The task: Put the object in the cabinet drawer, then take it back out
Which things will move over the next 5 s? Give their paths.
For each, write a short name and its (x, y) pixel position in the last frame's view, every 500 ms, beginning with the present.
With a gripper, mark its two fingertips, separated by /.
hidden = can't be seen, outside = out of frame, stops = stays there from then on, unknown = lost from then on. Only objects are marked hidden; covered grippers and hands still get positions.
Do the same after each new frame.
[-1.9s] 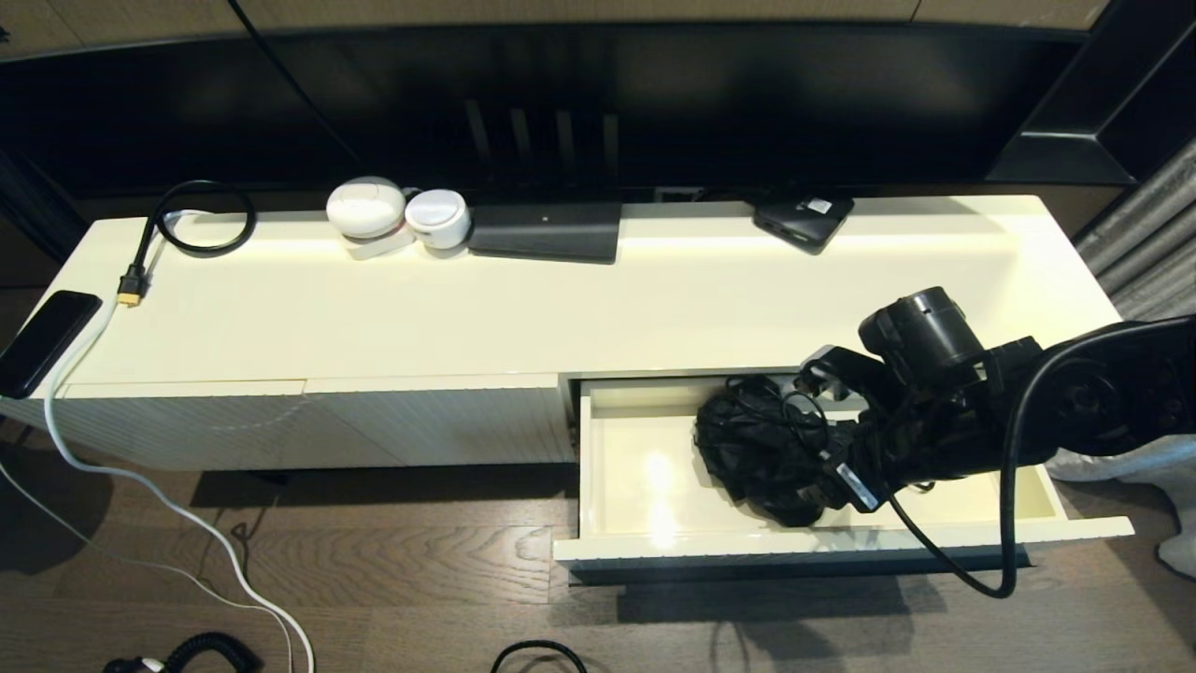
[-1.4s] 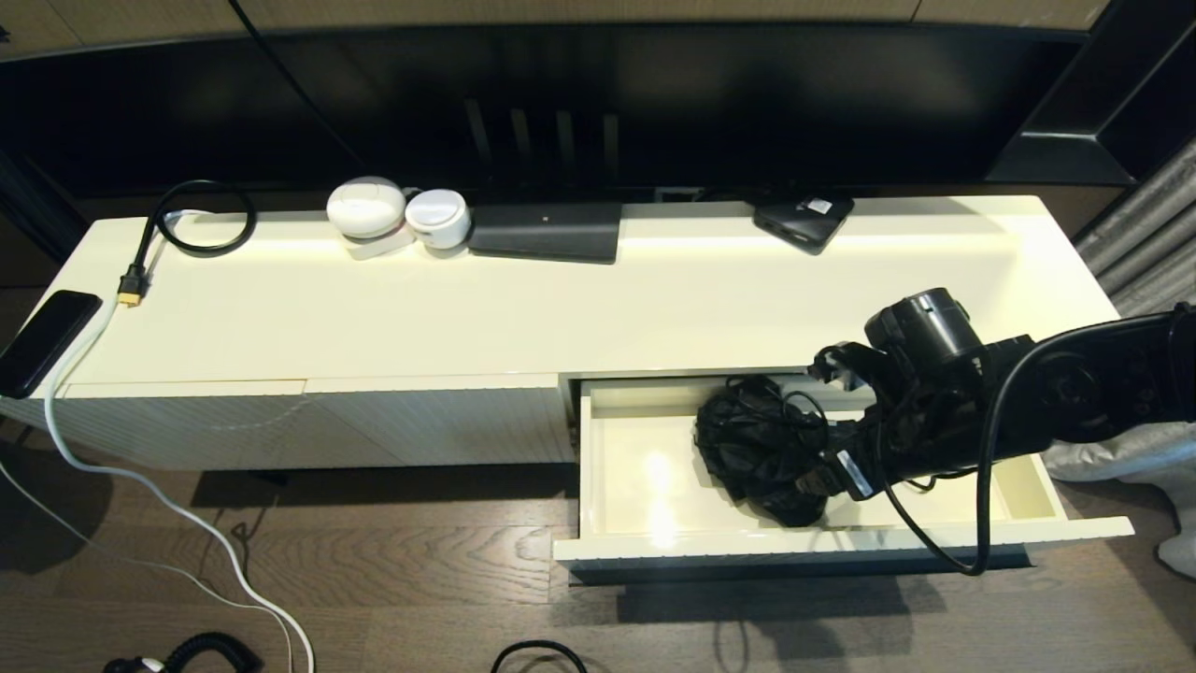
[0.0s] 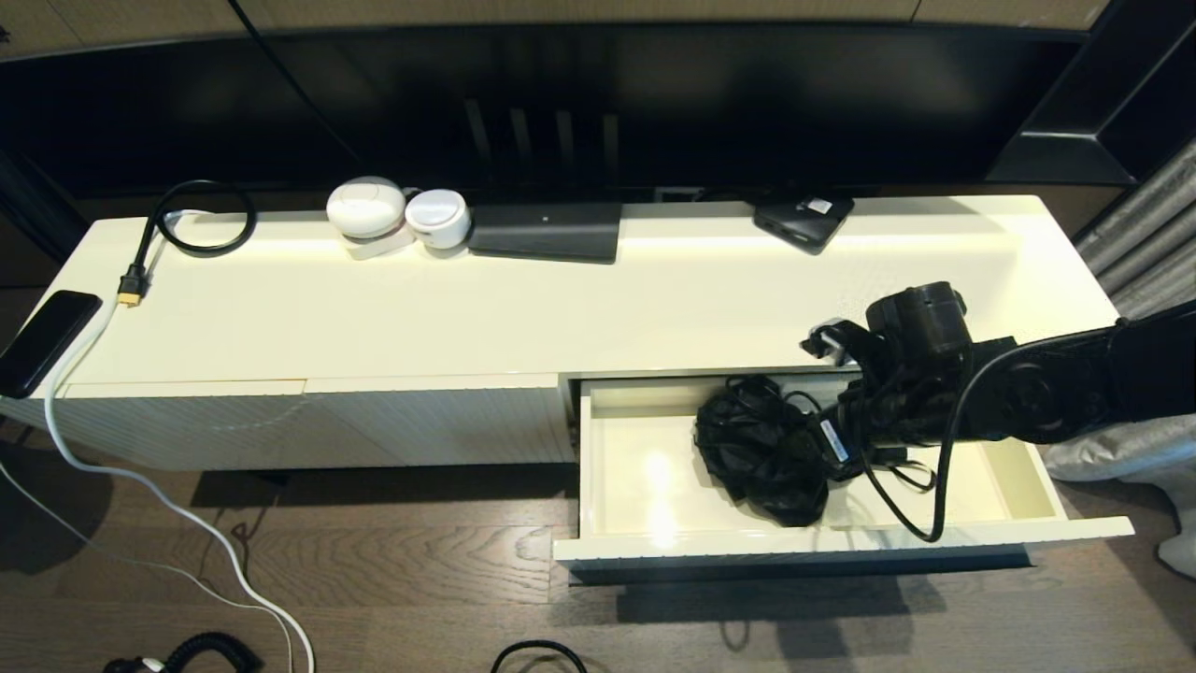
black USB cable: (802, 421) (802, 421) (802, 421) (804, 420) (804, 413) (805, 396) (806, 379) (805, 361) (766, 337) (727, 313) (699, 298)
robot's right gripper: (777, 448)/(842, 413) (771, 435)/(836, 403) (770, 434)/(832, 404) (794, 428)/(810, 421) (803, 424)/(807, 423) (826, 427)/(830, 425) (843, 423)/(847, 420) (835, 383)/(838, 379) (780, 306)/(784, 302) (726, 302)/(729, 299) (703, 315)/(725, 297)

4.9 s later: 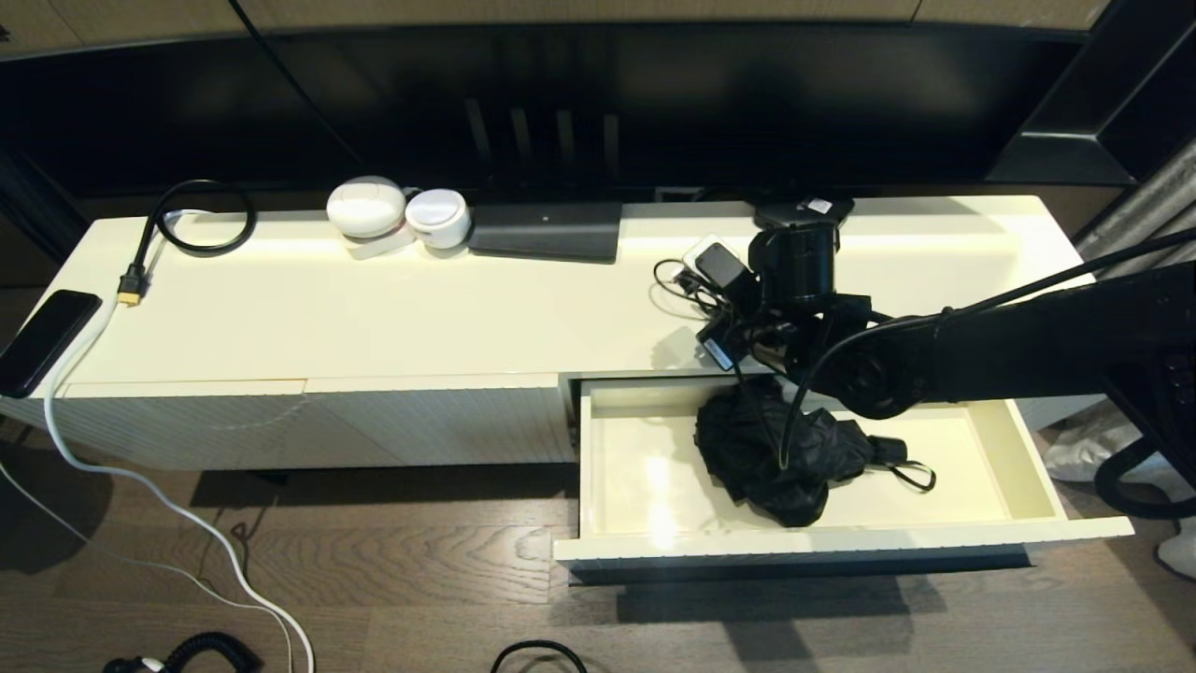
robot's right gripper: (710, 312)/(720, 304) (698, 312)/(743, 275) (745, 335)/(807, 275) (836, 488)/(868, 388) (876, 526)/(868, 414) (860, 507)/(838, 409) (853, 518)/(826, 423) (842, 517)/(816, 425) (829, 520)/(804, 431) (807, 508)/(789, 423) (801, 497)/(784, 414)

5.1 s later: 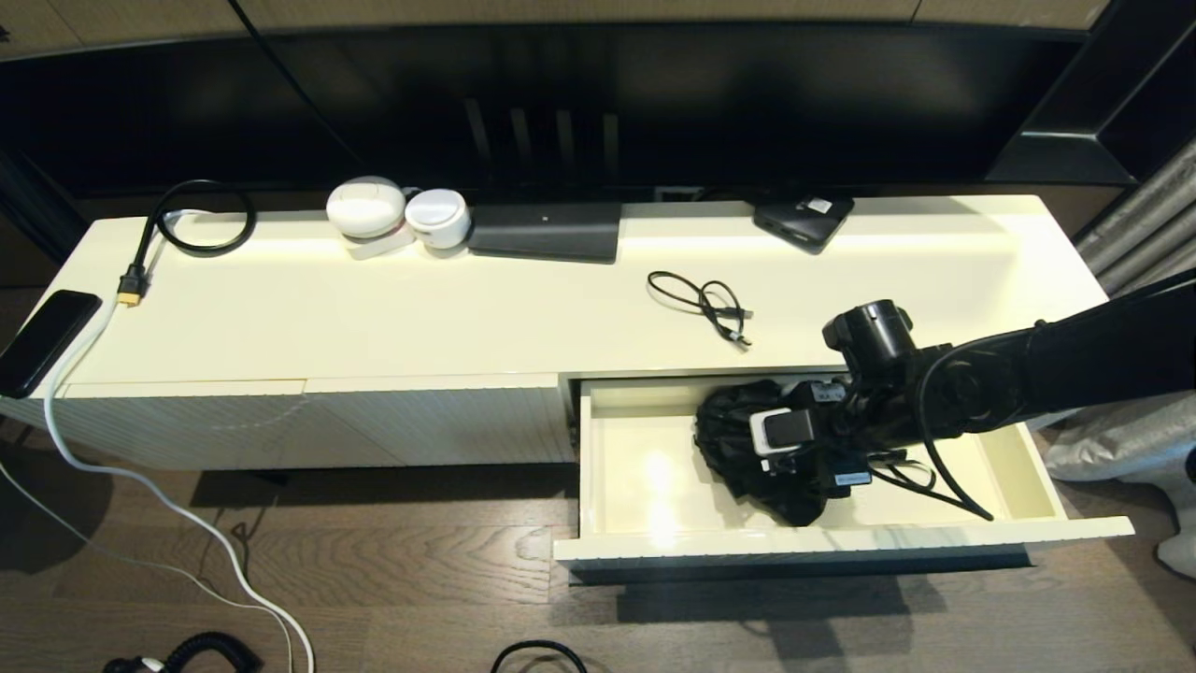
black folding umbrella: (790, 451) (790, 454) (790, 457) (791, 460) (800, 463) (822, 444) (863, 401) (900, 321) (876, 285) (858, 287) (860, 285)
robot's right gripper: (798, 491)/(783, 409) (792, 494)/(777, 414) (790, 491)/(780, 427) (786, 468)/(784, 455) (800, 469)/(798, 459) (830, 443)/(830, 438) (890, 411)/(889, 406) (936, 314)/(936, 309) (890, 283)/(891, 279) (858, 292)/(860, 284) (861, 307)/(874, 249)

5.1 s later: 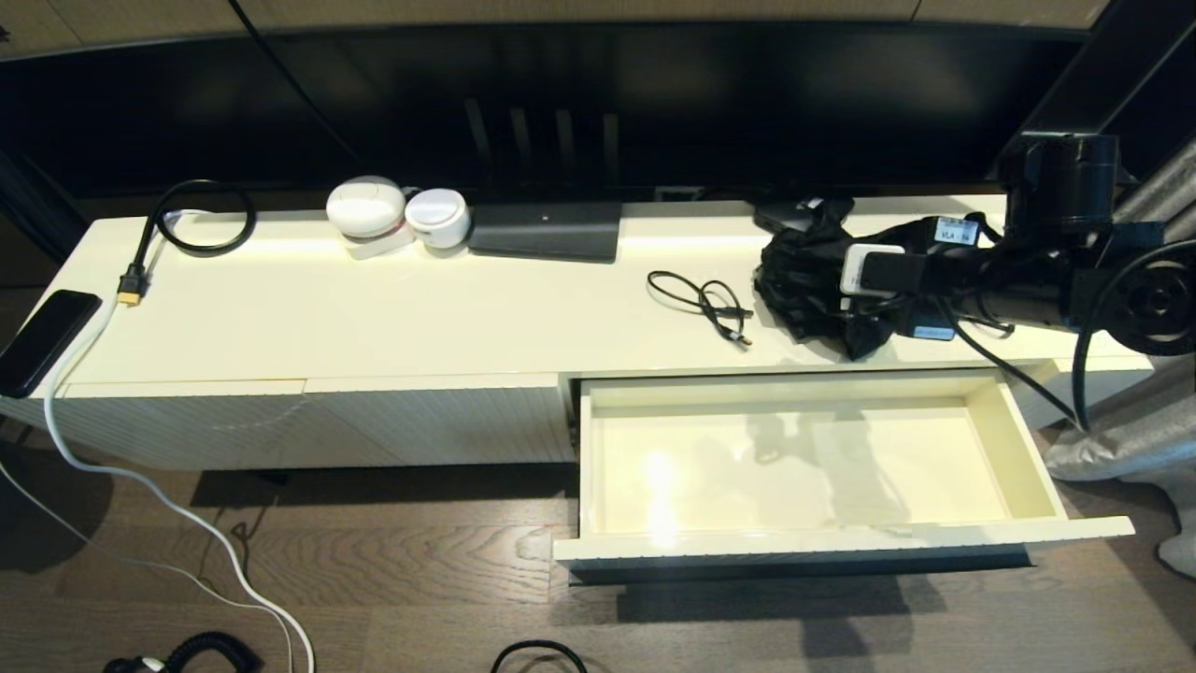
cream drawer with black handle: (817, 475) (817, 475) (817, 475) (817, 475) (817, 475) (817, 475) (817, 475) (815, 465) (810, 444) (804, 418) (799, 389)
robot's right gripper: (864, 308)/(878, 245) (914, 364)/(934, 271) (943, 523)/(957, 424) (960, 582)/(960, 579) (918, 607)/(918, 604) (832, 584)/(832, 582) (846, 575)/(846, 573) (826, 546)/(826, 544) (810, 524)/(810, 522) (794, 489)/(794, 487) (790, 453)/(791, 451)

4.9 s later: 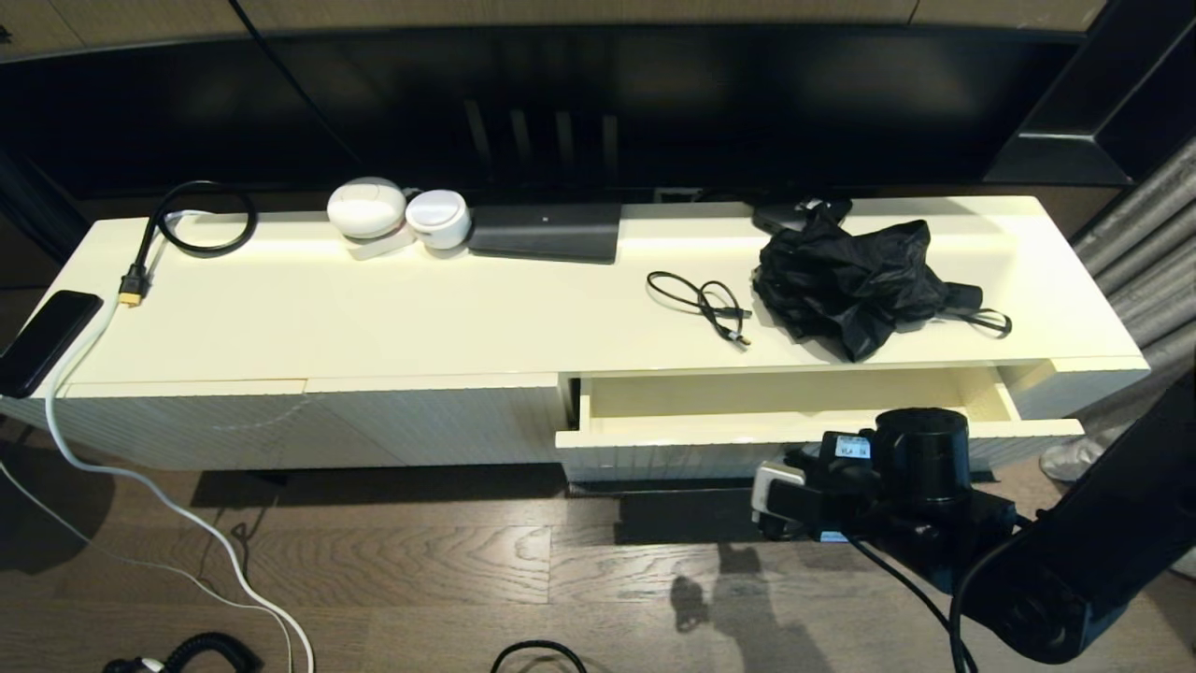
cream drawer with black handle: (800, 393) (794, 367) (790, 355) stops
robot's right gripper: (790, 458)/(791, 456) (790, 427)/(790, 426) (785, 410)/(786, 409) (785, 401)/(785, 400) (812, 418)/(812, 417) (911, 436)/(912, 434) (1180, 519)/(1182, 516) outside outside outside outside

